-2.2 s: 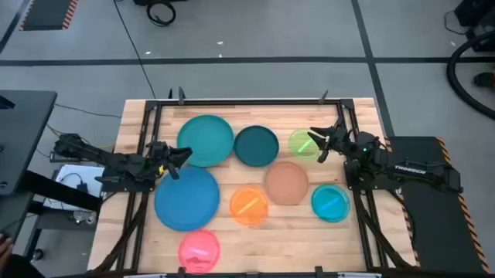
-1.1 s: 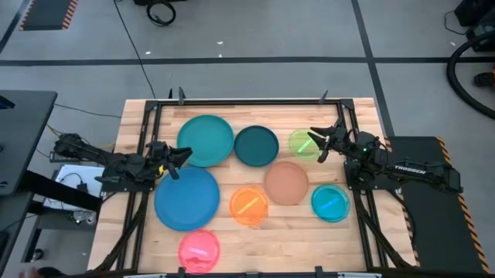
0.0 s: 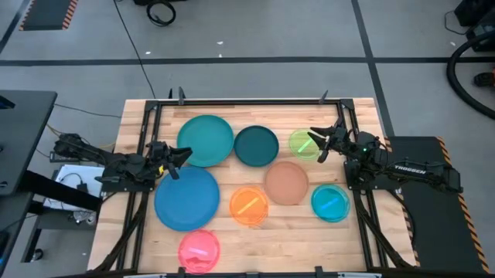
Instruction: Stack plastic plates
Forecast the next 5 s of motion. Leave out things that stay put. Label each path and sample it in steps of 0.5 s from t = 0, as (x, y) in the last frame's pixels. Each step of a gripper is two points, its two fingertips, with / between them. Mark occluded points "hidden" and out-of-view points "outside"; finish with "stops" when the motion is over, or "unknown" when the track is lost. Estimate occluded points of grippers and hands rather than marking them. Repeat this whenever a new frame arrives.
robot's left gripper: (191, 149)/(192, 151) (191, 149)/(192, 151) (187, 141)/(188, 144) (188, 144)/(188, 147) (189, 154)/(188, 159) (198, 158)/(198, 163) (200, 173)/(200, 178) (197, 176)/(197, 181) (191, 165)/(192, 170) stops
robot's right gripper: (308, 132)/(310, 127) (308, 132)/(310, 127) (308, 132)/(310, 127) (310, 129)/(311, 125) (306, 130)/(306, 126) (286, 135)/(286, 131) (258, 156)/(259, 151) (237, 167)/(238, 162) (221, 166)/(220, 161) (217, 165)/(216, 159) (220, 165)/(218, 156)

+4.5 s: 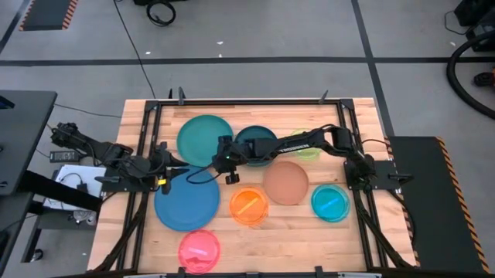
large teal plate: (205, 141) (205, 141) (205, 141) (208, 137) (213, 131) (207, 134) (213, 140) (217, 148) (216, 152) (212, 153) (208, 153)
robot's left gripper: (189, 165)/(190, 170) (189, 165)/(190, 170) (189, 165)/(190, 170) (189, 165)/(190, 170) (189, 165)/(190, 170) (192, 163)/(192, 168) (196, 166)/(196, 172) (196, 164)/(197, 176) (200, 170)/(200, 181) (198, 171)/(197, 177) (198, 177)/(197, 179)
robot's right gripper: (217, 165)/(216, 159) (220, 165)/(218, 156) (224, 163)/(221, 156) (227, 160)/(224, 155) (226, 153)/(225, 151) (220, 156)/(219, 155) (224, 163)/(223, 162) (229, 167)/(229, 166) (227, 176)/(227, 175) (227, 177)/(227, 176) (229, 179)/(224, 171)

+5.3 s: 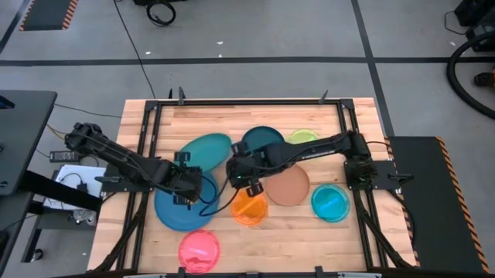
large teal plate: (205, 154) (195, 168) (186, 183) (185, 188) (186, 188) (186, 187) (187, 188) (187, 190) stops
robot's left gripper: (192, 175)/(192, 178) (181, 196)/(181, 198) (174, 211)/(175, 213) (181, 213)/(182, 221) (189, 207)/(190, 219) (192, 205)/(192, 214) (190, 204)/(190, 212) (191, 213)/(191, 222) (196, 200)/(196, 209) stops
robot's right gripper: (239, 174)/(235, 162) (249, 181)/(249, 169) (255, 188)/(256, 176) (254, 189)/(255, 178) (253, 191)/(253, 180) (253, 194)/(252, 182) (255, 188)/(255, 177) (258, 176)/(258, 165) (257, 172)/(257, 162) (261, 170)/(261, 160) (266, 167)/(266, 160)

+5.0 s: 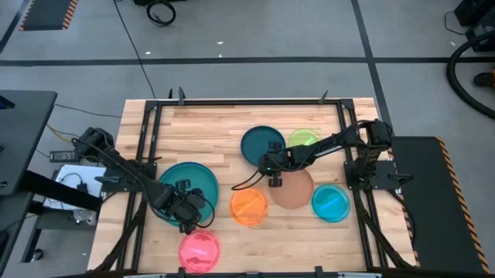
dark teal plate: (263, 146) (263, 143) (254, 149) (247, 163) (242, 171) (239, 173) (237, 176) (229, 175) (206, 184) (191, 196) (185, 196)
robot's left gripper: (195, 204)/(196, 212) (200, 207)/(200, 216) (203, 204)/(202, 213) (219, 190)/(219, 200) (230, 179)/(226, 192) (230, 183)/(227, 191) (227, 190)/(227, 192) (222, 192)/(221, 194) (200, 202)/(199, 204) (183, 222)/(183, 224) (181, 213)/(181, 215)
robot's right gripper: (266, 167)/(266, 160) (263, 163)/(263, 162) (256, 170)/(256, 169) (250, 188)/(249, 187) (248, 193)/(248, 192) (248, 190)/(247, 189) (245, 193)/(244, 190) (246, 197)/(243, 183) (261, 187)/(261, 173) (256, 187)/(256, 173) (254, 185)/(252, 171)

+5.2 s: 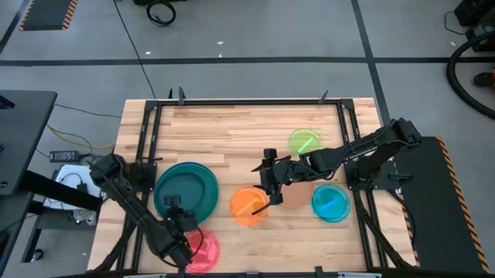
salmon plate: (292, 187) (292, 187) (292, 187) (292, 187) (292, 187) (292, 187) (291, 185) (290, 183) (289, 181) (284, 175) (274, 174)
robot's left gripper: (180, 211)/(180, 213) (178, 219)/(179, 229) (182, 217)/(183, 227) (211, 205)/(210, 214) (232, 196)/(230, 205) (236, 186)/(233, 195) (252, 199)/(249, 208) (244, 197)/(241, 206) (247, 196)/(244, 205) (263, 181)/(261, 191) (264, 182)/(257, 191)
robot's right gripper: (254, 186)/(252, 172) (254, 187)/(252, 173) (254, 188)/(253, 174) (261, 195)/(262, 181) (274, 201)/(276, 188) (294, 214)/(295, 203) (297, 216)/(297, 205) (300, 210)/(299, 200) (299, 201)/(298, 198) (290, 197)/(290, 196) (280, 196)/(279, 195)

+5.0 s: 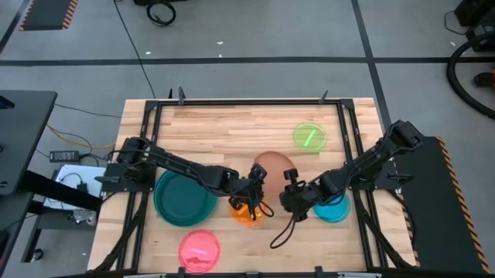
salmon plate: (274, 174) (265, 178) (262, 181) (249, 180) (224, 183) (194, 192) (182, 195) stops
robot's left gripper: (264, 182)/(257, 191) (261, 185)/(257, 188) (259, 187)/(257, 189) (249, 183)/(248, 186) (222, 193)/(221, 196) (192, 205)/(193, 208) (182, 201)/(183, 204) (184, 201)/(185, 206) (185, 210)/(189, 223) (187, 208)/(191, 220) (221, 202)/(222, 215)
robot's right gripper: (280, 196)/(279, 195) (272, 200)/(272, 199) (272, 202)/(271, 195) (281, 191)/(280, 177) (277, 185)/(278, 172) (267, 169)/(268, 157) (264, 164)/(265, 151) (265, 166)/(265, 153) (265, 170)/(265, 158) (265, 181)/(264, 169) (267, 193)/(265, 181)

